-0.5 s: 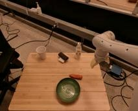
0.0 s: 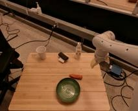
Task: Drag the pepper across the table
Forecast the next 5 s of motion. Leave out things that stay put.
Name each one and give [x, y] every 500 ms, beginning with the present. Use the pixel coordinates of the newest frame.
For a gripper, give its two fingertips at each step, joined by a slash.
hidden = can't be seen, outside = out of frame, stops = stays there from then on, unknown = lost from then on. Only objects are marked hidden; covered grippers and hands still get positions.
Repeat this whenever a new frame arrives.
robot's right gripper: [94, 68]/[108, 63] [94, 68]/[108, 63] [94, 68]/[108, 63] [94, 68]/[108, 63] [88, 68]/[102, 64] [79, 69]/[91, 65] [76, 69]/[88, 64] [74, 71]/[85, 66] [73, 74]/[84, 68] [72, 75]/[83, 69] [72, 76]/[83, 71]

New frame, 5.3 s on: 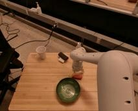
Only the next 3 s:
red pepper: [76, 77] [80, 77] [79, 77] [85, 75] [89, 75] [91, 75] [92, 75]
robot's right gripper: [72, 77]/[83, 72] [76, 77]/[81, 75] [78, 75]/[80, 74] [84, 74]/[86, 73] [87, 73]/[90, 72] [90, 73]/[92, 73] [92, 73]/[95, 73]

